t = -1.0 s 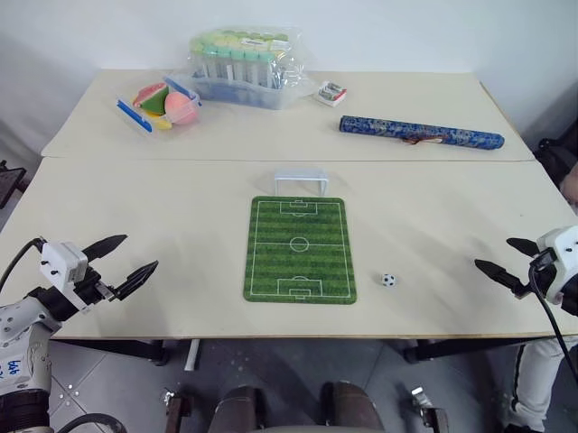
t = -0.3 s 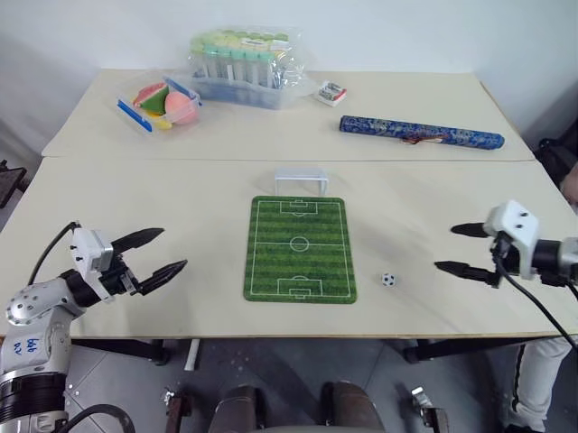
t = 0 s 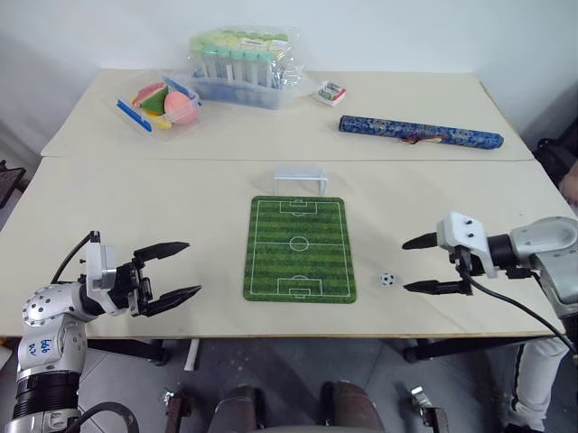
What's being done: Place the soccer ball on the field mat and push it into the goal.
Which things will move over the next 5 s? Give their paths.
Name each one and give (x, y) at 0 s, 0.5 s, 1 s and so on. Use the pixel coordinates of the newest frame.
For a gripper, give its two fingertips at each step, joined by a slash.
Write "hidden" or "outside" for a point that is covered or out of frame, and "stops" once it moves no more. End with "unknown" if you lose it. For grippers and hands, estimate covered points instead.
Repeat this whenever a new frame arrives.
small black and white soccer ball: (388, 280) (388, 280) (376, 265) (339, 273) (302, 282) (296, 285) (295, 281) (295, 267) (291, 236) (291, 183) (294, 181)
left gripper: (190, 244)/(201, 287) (183, 257)/(193, 301) (182, 255)/(192, 300) (178, 265)/(189, 309) (174, 274)/(185, 318) (174, 271)/(185, 315) (175, 267)/(185, 312) (174, 258)/(185, 301) (171, 233)/(186, 273) (157, 203)/(182, 234) (139, 187)/(167, 213)
right gripper: (402, 246)/(403, 287) (375, 261)/(379, 290) (364, 260)/(366, 274) (327, 268)/(330, 283) (290, 277)/(294, 291) (280, 274)/(288, 301) (280, 279)/(285, 298) (283, 272)/(284, 277) (287, 229)/(288, 234) (339, 181)/(338, 191) (414, 208)/(406, 243)

